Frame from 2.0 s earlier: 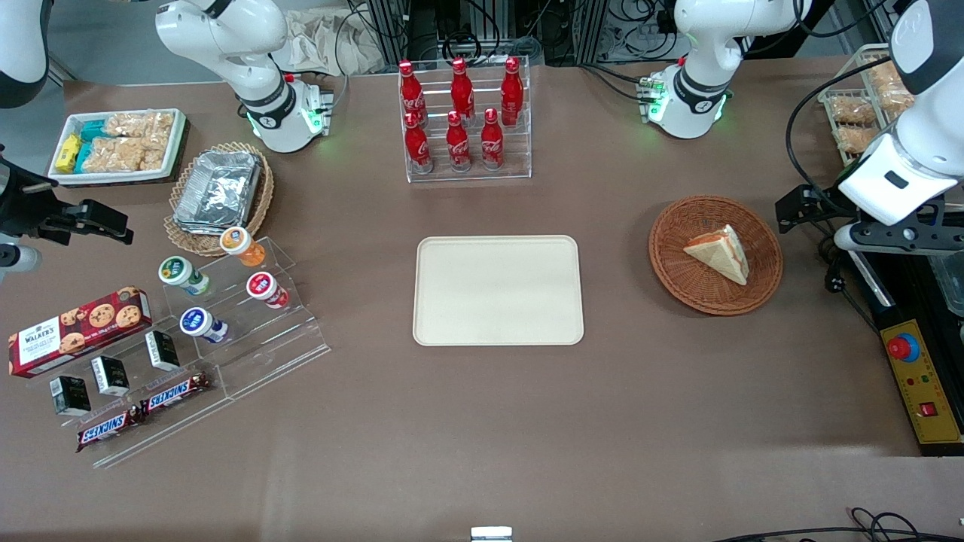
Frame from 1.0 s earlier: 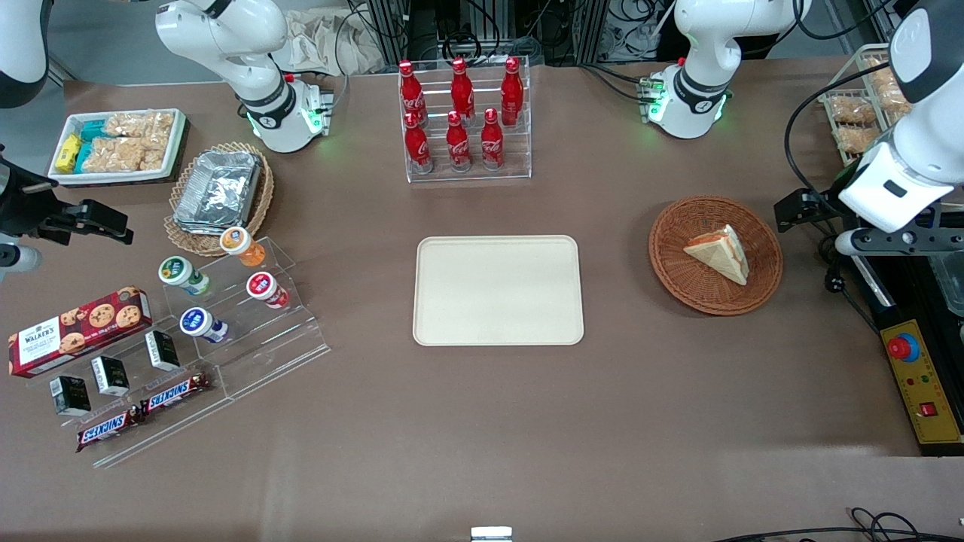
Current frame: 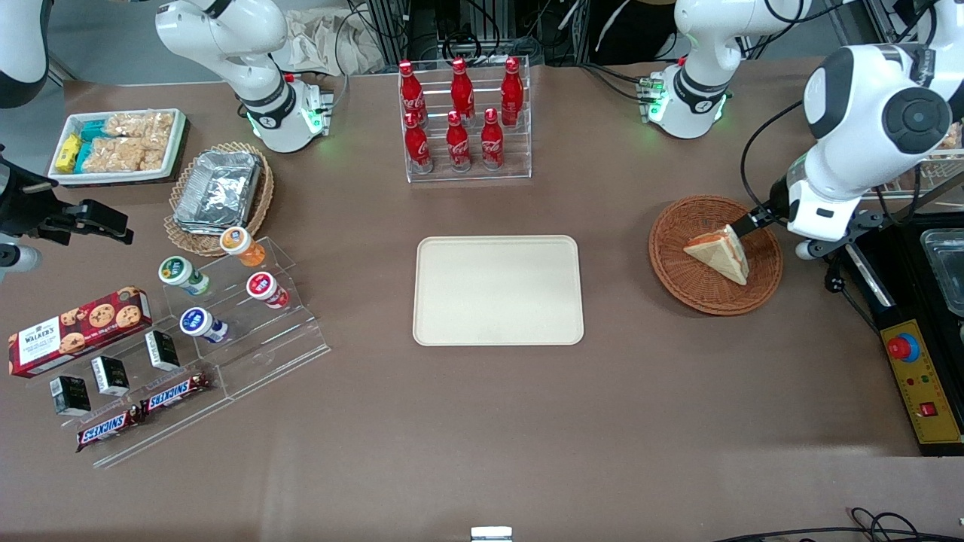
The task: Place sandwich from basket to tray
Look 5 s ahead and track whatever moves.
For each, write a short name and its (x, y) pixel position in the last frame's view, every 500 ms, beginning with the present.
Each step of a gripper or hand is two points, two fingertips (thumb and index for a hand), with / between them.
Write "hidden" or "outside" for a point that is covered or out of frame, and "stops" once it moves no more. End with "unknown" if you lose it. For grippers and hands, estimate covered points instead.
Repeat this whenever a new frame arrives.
triangular sandwich: (720, 253) (720, 253) (720, 253) (720, 253) (720, 253) (723, 254) (729, 253) (710, 261) (681, 273) (652, 285) hidden
hand on the left: outside (521, 11)/(518, 20) (502, 36)/(506, 49) (475, 55)/(475, 69) (467, 57)/(462, 68) (464, 49)/(460, 61) (435, 32)/(432, 44) (424, 25)/(421, 37) stops
hand on the right: outside (524, 6)/(521, 17) (507, 29)/(503, 43) (519, 40)/(519, 55) (530, 48)/(534, 61) (564, 47)/(570, 59) outside outside outside outside outside
gripper: (739, 233)/(779, 210) (722, 240)/(754, 214) (724, 249)/(746, 219) (717, 260)/(734, 228) (715, 258)/(728, 233) (719, 253)/(724, 244) (720, 251)/(726, 242) (748, 248)/(757, 239) (718, 263)/(731, 257) (654, 271)/(668, 268) (597, 276)/(611, 274)

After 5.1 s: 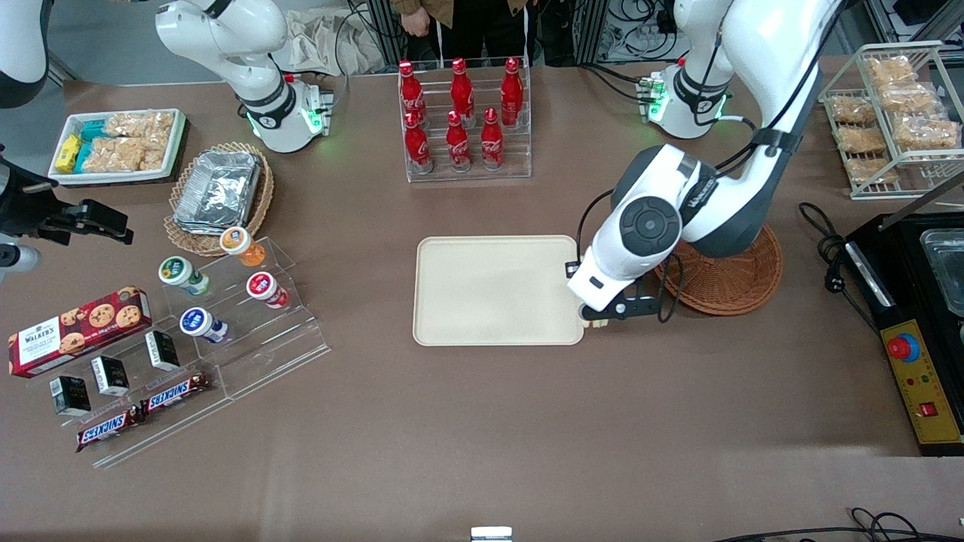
hand on the left: (428, 24)/(423, 36) (449, 22)/(446, 35) (470, 20)/(468, 34) (485, 13)/(485, 26) (486, 4)/(487, 14) (468, 15)/(468, 27) (427, 29)/(425, 42) (439, 25)/(437, 38) (495, 15)/(493, 27) (535, 13)/(532, 24) (556, 17)/(555, 29)
hand on the right: outside outside outside (492, 6)/(490, 17) (494, 2)/(491, 11) (504, 4)/(502, 14) (536, 4)/(539, 12) outside outside outside outside
gripper: (589, 278)/(602, 276) (568, 281)/(581, 280) (562, 283)/(575, 282) (558, 282)/(570, 282) (551, 283)/(577, 281) (546, 285)/(586, 282) (586, 284)/(632, 277) (669, 275)/(721, 270) (764, 265)/(824, 264) (817, 257)/(882, 254) (814, 260)/(878, 257)

